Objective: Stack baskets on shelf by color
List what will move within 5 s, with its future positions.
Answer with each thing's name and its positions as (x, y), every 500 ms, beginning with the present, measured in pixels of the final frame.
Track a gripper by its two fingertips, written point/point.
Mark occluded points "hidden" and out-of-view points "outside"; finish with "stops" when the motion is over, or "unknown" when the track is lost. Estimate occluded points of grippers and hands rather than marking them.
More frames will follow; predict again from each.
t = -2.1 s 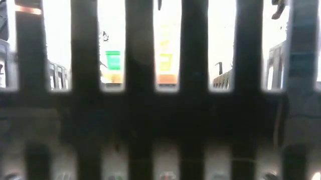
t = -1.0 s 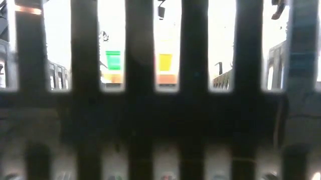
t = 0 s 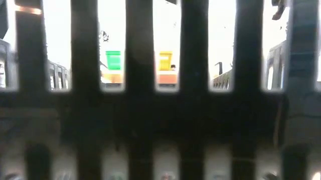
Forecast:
orange plastic basket: hidden hidden hidden hidden (295, 75) (170, 15) (161, 34) (159, 45) (158, 49) (157, 59) (157, 60)
left gripper: outside (282, 43)/(286, 39) (283, 82)/(298, 78) (288, 95)/(293, 93) (285, 65)/(288, 64) (150, 10)/(152, 9) (147, 27)/(149, 26) (147, 39)/(149, 38) (144, 39)/(150, 38) (143, 38)/(150, 37) (128, 37)/(135, 36)

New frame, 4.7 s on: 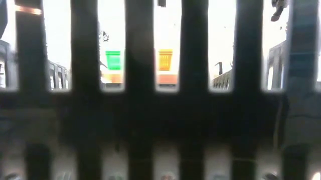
black plastic basket: (160, 90) (160, 90) (160, 90) (138, 85) (109, 80) (100, 79) (102, 81) (105, 83) (113, 82) (125, 78) (155, 56)
left gripper: (143, 42)/(150, 41) (117, 34)/(124, 33) (91, 27)/(98, 24) (79, 39)/(86, 36) (71, 56)/(76, 53) (67, 62)/(71, 60) (65, 62)/(69, 60) (63, 62)/(67, 60) (70, 63)/(74, 61) (83, 64)/(87, 62) (123, 45)/(127, 43)

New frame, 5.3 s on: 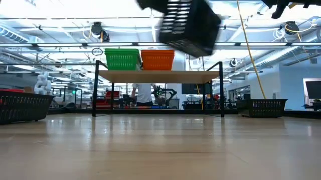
black plastic basket: (190, 26) (198, 37) (189, 49) (188, 51) (190, 58) (196, 62) (197, 62) (197, 63) (194, 63) stops
left gripper: (172, 15)/(174, 13) (191, 33)/(193, 31) (185, 47)/(187, 46) (184, 48)/(186, 47) (182, 48)/(187, 47) (180, 45)/(186, 43) (192, 50)/(195, 49) (201, 56)/(203, 55) (194, 54)/(196, 53) (163, 31)/(166, 30) (83, 44)/(84, 41)

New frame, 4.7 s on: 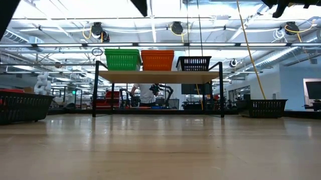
black plastic basket: (23, 107) (23, 107) (23, 107) (24, 100) (78, 66) (167, 18) (180, 28) (193, 39) (190, 40) (191, 46) (191, 46)
left gripper: (144, 17)/(147, 15) (41, 62)/(42, 58) (0, 91)/(0, 87) (0, 84)/(0, 82) (55, 47)/(57, 46) (148, 0)/(151, 0) (170, 16)/(173, 15) (193, 32)/(195, 30) (191, 34)/(193, 33) (190, 37)/(194, 35) (190, 33)/(193, 32)

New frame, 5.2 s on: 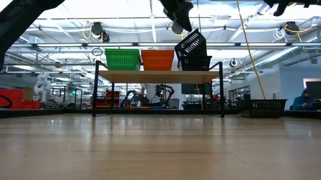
black plastic basket: (191, 46) (192, 46) (192, 46) (191, 50) (191, 53) (191, 55) (193, 58) (195, 60) stops
left gripper: (190, 32)/(192, 31) (189, 39)/(191, 37) (188, 41)/(190, 39) (188, 44)/(190, 43) (188, 47)/(191, 46) (189, 49)/(192, 48) (194, 46)/(196, 45) (198, 44)/(201, 43) (199, 46)/(202, 44) (196, 54)/(199, 53) (194, 57)/(197, 56)

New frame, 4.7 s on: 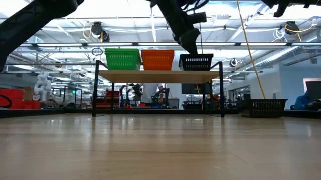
left gripper: (195, 57)/(198, 57) (193, 57)/(196, 56) (192, 57)/(194, 56) (190, 57)/(193, 55) (196, 57)/(199, 56) (203, 57)/(205, 56) (204, 60)/(206, 58) (183, 71)/(185, 69) (162, 82)/(165, 80) (153, 89)/(155, 86) (151, 93)/(153, 90)
right gripper: outside outside outside outside outside outside (243, 30)/(242, 27) (249, 63)/(250, 60) (255, 95)/(259, 94) (256, 107)/(259, 106) (253, 105)/(255, 104)

